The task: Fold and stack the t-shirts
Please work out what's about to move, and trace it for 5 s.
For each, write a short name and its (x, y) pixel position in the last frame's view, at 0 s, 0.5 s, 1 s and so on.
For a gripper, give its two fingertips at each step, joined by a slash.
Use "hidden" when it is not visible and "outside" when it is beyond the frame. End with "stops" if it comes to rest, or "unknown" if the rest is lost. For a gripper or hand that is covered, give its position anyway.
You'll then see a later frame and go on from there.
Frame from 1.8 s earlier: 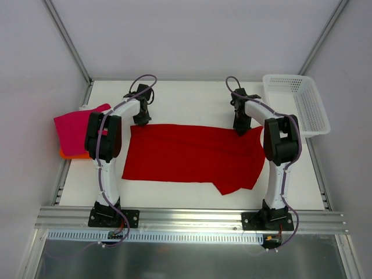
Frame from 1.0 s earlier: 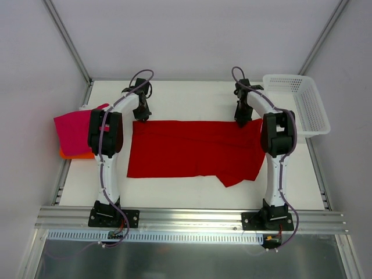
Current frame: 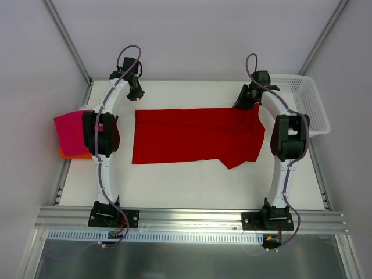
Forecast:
robot's left gripper: (138, 100)/(139, 99) (150, 109)/(150, 109) (165, 105)/(165, 105) (168, 109)/(168, 109) (168, 112)/(168, 112) stops
robot's right gripper: (233, 106)/(236, 107) (208, 100)/(208, 100) (197, 115)/(197, 115) (197, 119)/(197, 119) (199, 124)/(199, 124) (201, 129)/(201, 129) (201, 144)/(201, 144) (185, 118)/(185, 118) (182, 126)/(182, 126) (184, 132)/(184, 132) (178, 124)/(178, 124)

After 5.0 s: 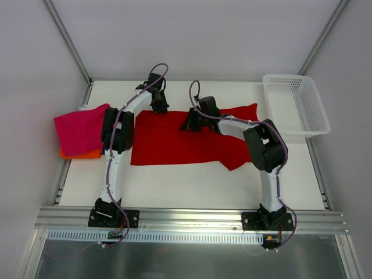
robot's left gripper: (166, 112)/(166, 112) (166, 112)/(166, 112) (166, 113)/(166, 113) (166, 113)/(166, 113) (162, 114)/(162, 114) (144, 105)/(156, 101) (149, 130)/(153, 129) (144, 135)/(148, 134) (144, 133)/(148, 132) (144, 125)/(145, 124) (143, 132)/(143, 132)
robot's right gripper: (180, 129)/(180, 129) (171, 119)/(171, 119) (163, 124)/(163, 124) (161, 138)/(161, 138) (163, 132)/(163, 132) (202, 111)/(202, 111) (211, 119)/(211, 119) (220, 117)/(220, 117) (225, 118)/(225, 118) (230, 117)/(230, 117) (238, 113)/(238, 113)

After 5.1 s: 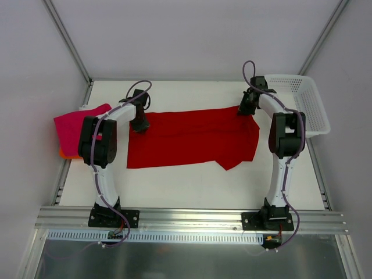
red t-shirt: (194, 137) (193, 137) (192, 137) (192, 137) (192, 137) (192, 136) (191, 134) (192, 129) (193, 123) stops
robot's left gripper: (142, 133)/(143, 133) (141, 133)/(142, 133) (141, 132)/(141, 132) (135, 120)/(139, 118) (137, 118)/(137, 118) (140, 123)/(140, 123) (140, 118)/(140, 118) (143, 112)/(143, 112) (141, 108)/(142, 108) (140, 85)/(153, 80) (144, 143)/(144, 143)
robot's right gripper: (239, 113)/(239, 113) (248, 109)/(248, 109) (252, 110)/(252, 110) (258, 108)/(258, 108) (252, 99)/(252, 99) (236, 112)/(236, 112) (236, 110)/(236, 110) (237, 105)/(237, 105) (233, 95)/(234, 95) (243, 68)/(247, 70) (229, 150)/(234, 152)

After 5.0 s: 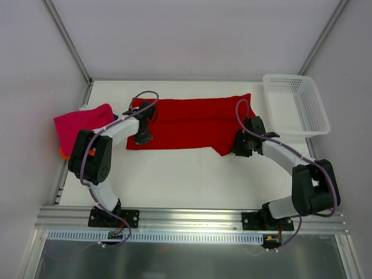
robot's left gripper: (144, 144)/(144, 144) (142, 148)/(145, 147) (143, 147)/(145, 147) (135, 150)/(152, 145) (133, 151)/(151, 146) (131, 148)/(149, 143) (131, 149)/(149, 144) (129, 153)/(146, 148) (138, 152)/(142, 151) stops
robot's right gripper: (229, 152)/(234, 153) (233, 158)/(240, 160) (230, 153)/(237, 155) (228, 146)/(236, 149) (224, 148)/(230, 150) (229, 148)/(229, 148) (232, 141)/(240, 143) (235, 151)/(244, 153) (235, 151)/(245, 154) (234, 157)/(246, 160) (239, 157)/(239, 157)

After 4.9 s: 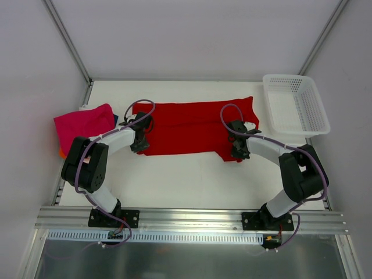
red t-shirt: (196, 128) (196, 123) (193, 119) stops
robot's left gripper: (139, 151)/(140, 151) (138, 142)/(138, 142) (137, 127)/(137, 127) (139, 117)/(140, 117) (129, 115)/(146, 111) (127, 96)/(140, 91) (151, 118)/(151, 118) (149, 119)/(149, 119) (146, 121)/(146, 121) (143, 121)/(143, 121) (129, 112)/(140, 108)
robot's right gripper: (239, 157)/(239, 157) (240, 137)/(240, 137) (237, 119)/(237, 119) (241, 106)/(241, 106) (237, 109)/(245, 110) (246, 95)/(254, 96) (235, 110)/(235, 110) (232, 123)/(232, 123) (237, 127)/(237, 127) (241, 128)/(241, 128) (249, 116)/(250, 116)

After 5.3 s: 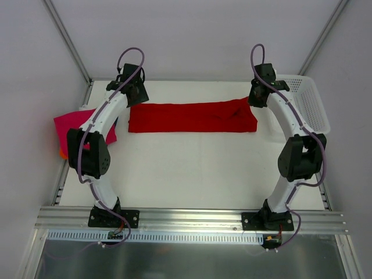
red t-shirt: (194, 117) (194, 117) (193, 119) (194, 130) (195, 141) (197, 147) (200, 149) stops
robot's left gripper: (135, 103)/(144, 100) (147, 115)/(147, 115) (146, 124)/(146, 124) (145, 151)/(145, 151) (160, 179)/(160, 179) (180, 188)/(180, 188) (205, 191)/(205, 191) (218, 184)/(218, 184) (172, 148)/(181, 147) (173, 131)/(173, 131) (181, 135)/(181, 135)
robot's right gripper: (252, 104)/(254, 105) (244, 117)/(244, 117) (241, 115)/(241, 115) (238, 115)/(238, 115) (234, 113)/(234, 113) (226, 107)/(226, 108) (213, 100)/(214, 100) (202, 97)/(204, 99) (228, 59)/(238, 63) (222, 107)/(223, 108) (216, 116)/(217, 116)

